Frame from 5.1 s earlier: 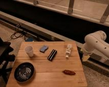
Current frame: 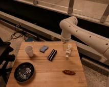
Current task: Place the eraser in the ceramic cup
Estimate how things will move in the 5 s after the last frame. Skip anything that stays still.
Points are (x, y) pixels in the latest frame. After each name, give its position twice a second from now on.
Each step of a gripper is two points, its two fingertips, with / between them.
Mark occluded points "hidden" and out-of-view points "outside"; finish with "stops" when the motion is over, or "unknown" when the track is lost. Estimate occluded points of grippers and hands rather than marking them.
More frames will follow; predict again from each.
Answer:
robot's right gripper: (64, 51)/(61, 42) (61, 51)/(58, 42) (58, 50)/(56, 42) (55, 51)/(53, 43) (55, 51)/(53, 43) (54, 52)/(52, 44) (53, 53)/(52, 45) (53, 53)/(52, 45) (53, 54)/(52, 46) (52, 54)/(51, 46) (52, 54)/(51, 46)

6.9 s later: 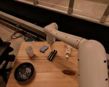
black and white striped eraser: (52, 55) (52, 55) (52, 55) (52, 55) (52, 55) (52, 55) (52, 55) (49, 52) (45, 49) (41, 45) (37, 42)
robot's right gripper: (53, 51)/(48, 45) (53, 52)/(48, 46) (54, 56)/(49, 50) (55, 57)/(50, 52) (55, 59)/(51, 53) (54, 59)/(50, 54) (53, 57)/(50, 54) (50, 51)/(49, 51) (47, 47)/(46, 47) (43, 44)/(43, 44) (38, 43)/(38, 42)

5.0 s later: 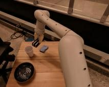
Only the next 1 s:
black and white striped eraser: (37, 42) (33, 40) (30, 39)
robot's right gripper: (38, 43)/(38, 42) (34, 41)/(33, 40) (32, 40)/(31, 40)

